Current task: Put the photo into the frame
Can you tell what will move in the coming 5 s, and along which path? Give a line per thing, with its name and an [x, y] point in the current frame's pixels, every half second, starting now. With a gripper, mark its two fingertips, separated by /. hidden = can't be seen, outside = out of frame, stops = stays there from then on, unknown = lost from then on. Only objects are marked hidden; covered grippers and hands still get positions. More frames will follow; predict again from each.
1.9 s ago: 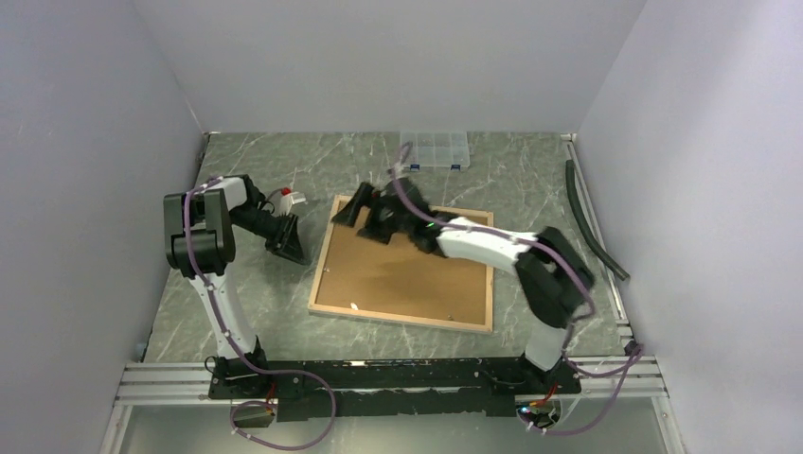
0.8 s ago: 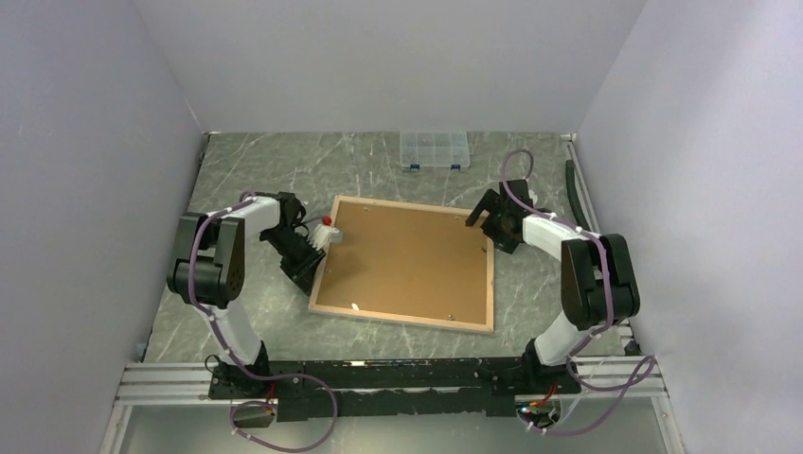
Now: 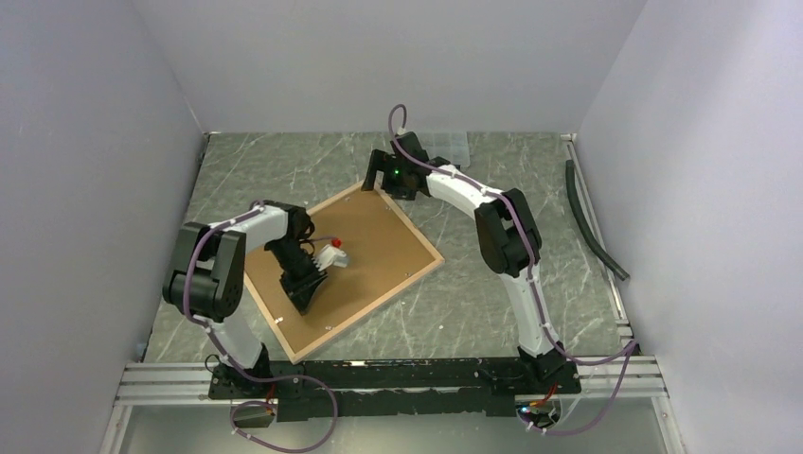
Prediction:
wooden picture frame with photo: [335, 261] [335, 261] [335, 261] [354, 261] [374, 262] [394, 265] stops
robot's left gripper: [303, 310]/[305, 314] [298, 249]/[301, 252] [234, 231]/[237, 232] [253, 247]/[256, 248] [310, 261]/[312, 262] [307, 262]/[310, 262] [319, 262]/[324, 262] [322, 268]/[324, 268] stops
robot's right gripper: [365, 189]/[393, 196] [413, 200]/[444, 210] [394, 270]/[421, 282] [399, 256]/[422, 273] [439, 225]/[461, 246] [430, 216]/[456, 228] [337, 280]/[362, 273] [323, 294]/[345, 284] [312, 299]/[333, 290] stops

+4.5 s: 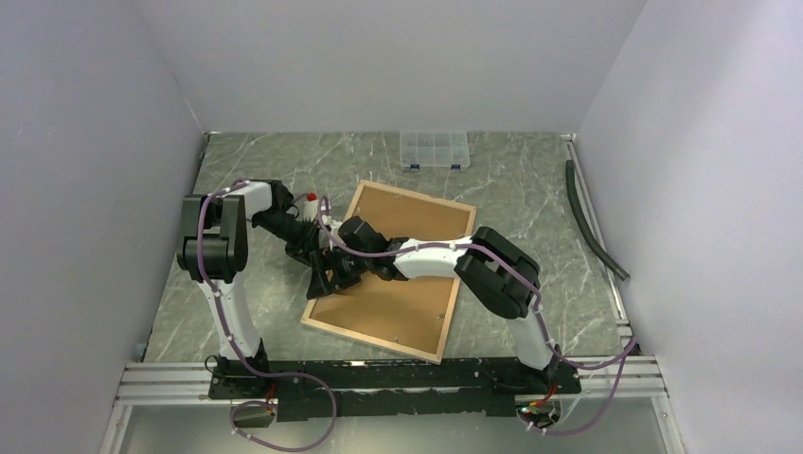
robot's left gripper: [323, 269]/[324, 269] [323, 269]/[324, 269] [323, 269]/[324, 269] [323, 269]/[324, 270] [323, 269]/[324, 269] [323, 269]/[323, 269] [322, 267]/[322, 267] [309, 259]/[309, 259] [308, 296]/[309, 296] [317, 308]/[317, 309] [327, 294]/[328, 295]
robot's right gripper: [308, 297]/[328, 289] [307, 297]/[327, 290] [306, 298]/[326, 290] [305, 296]/[326, 288] [304, 292]/[325, 284] [306, 292]/[326, 283] [309, 303]/[329, 291] [358, 250]/[386, 246] [459, 237]/[487, 253] [424, 222]/[452, 233] [421, 207]/[451, 217]

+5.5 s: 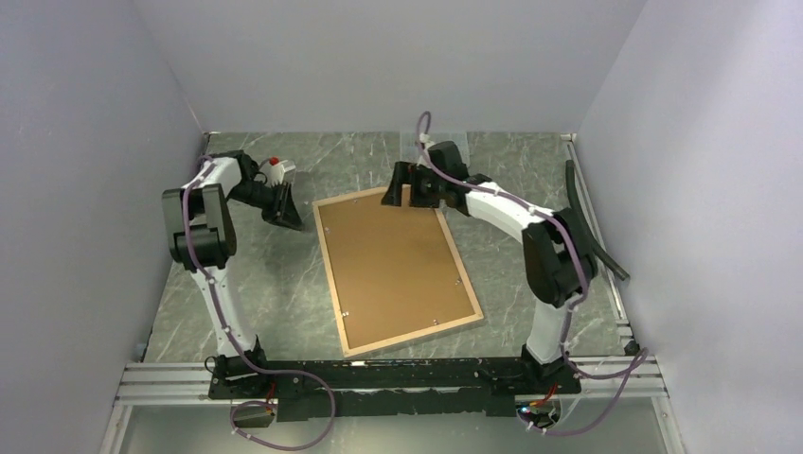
robot's left gripper: [302, 228]/[305, 227] [314, 220]/[316, 219] [316, 223]/[317, 222] [317, 222]/[317, 222] [317, 222]/[317, 222] [317, 223]/[317, 222] [318, 223]/[318, 223] [318, 223]/[318, 223] [315, 223]/[315, 223] [305, 181]/[314, 181] [329, 190]/[333, 190]
robot's right gripper: [382, 202]/[408, 204] [336, 214]/[355, 209] [324, 226]/[340, 221] [315, 227]/[330, 222] [313, 232]/[327, 226] [313, 235]/[326, 229] [311, 238]/[324, 232] [311, 234]/[325, 229] [327, 214]/[343, 212] [399, 219]/[424, 224] [434, 302]/[459, 311]

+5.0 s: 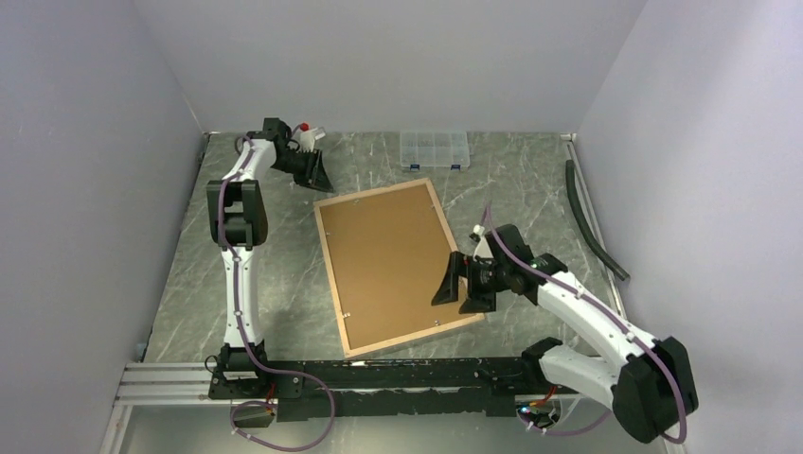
robot's left gripper: [329, 190]/[333, 190] [334, 198]/[335, 198] [324, 219]/[324, 219] [313, 244]/[314, 244] [305, 236]/[307, 236] [312, 254]/[314, 253] stops
robot's right gripper: [433, 301]/[459, 310] [438, 326]/[466, 338] [438, 307]/[468, 321] [455, 252]/[482, 269] [446, 222]/[474, 235] [338, 244]/[364, 240] [312, 259]/[334, 253] [306, 269]/[327, 262] [301, 271]/[320, 264] stops

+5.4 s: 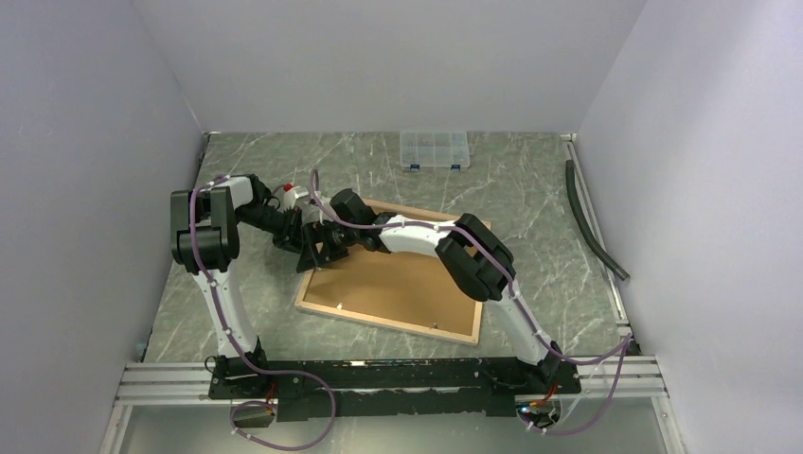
wooden picture frame with photo: [399, 265] [399, 265] [399, 265] [399, 265] [404, 267] [396, 259] [383, 246] [380, 242] [381, 236] [381, 231] [380, 228]
robot's left gripper: [314, 254]/[314, 254] [309, 245]/[311, 244] [284, 227]/[301, 226] [244, 211]/[269, 213] [226, 206]/[253, 209] [260, 234]/[275, 267] [291, 240]/[289, 280] [317, 229]/[310, 250] [316, 227]/[314, 234] stops
robot's right gripper: [298, 271]/[316, 265] [321, 242]/[344, 232] [373, 311]/[394, 284] [379, 332]/[393, 308] [379, 321]/[379, 319] [358, 294]/[359, 293] [339, 260]/[341, 259] [337, 257]/[338, 256] [342, 254]/[361, 226] [361, 268]/[374, 231] [361, 255]/[371, 229]

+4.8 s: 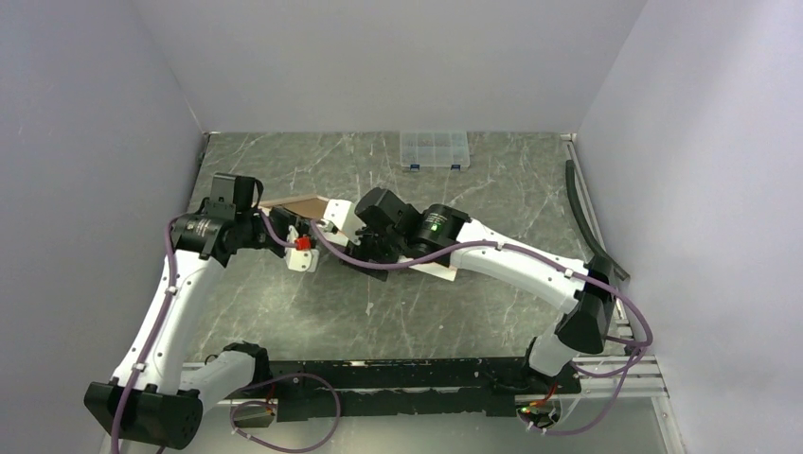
wooden picture frame with photo: [380, 228] [379, 228] [377, 238] [377, 257] [384, 267] [393, 272] [395, 275] [397, 275] [400, 273] [400, 265] [400, 265]
robot's left gripper: [314, 223]/[313, 231] [314, 219]/[312, 236] [302, 187]/[309, 230] [260, 172]/[280, 203] [265, 224]/[278, 249] [266, 222]/[281, 244] [269, 228]/[283, 248] [294, 256]/[309, 270] [317, 230]/[332, 243] [310, 216]/[330, 227] [253, 218]/[281, 218]
robot's right gripper: [367, 266]/[378, 234] [360, 253]/[368, 230] [357, 191]/[372, 176] [400, 204]/[405, 203] [433, 222]/[438, 223] [464, 238]/[469, 241] [468, 241]/[477, 247] [455, 254]/[473, 266] [451, 259]/[469, 272] [446, 247]/[466, 261] [495, 211]/[527, 226]

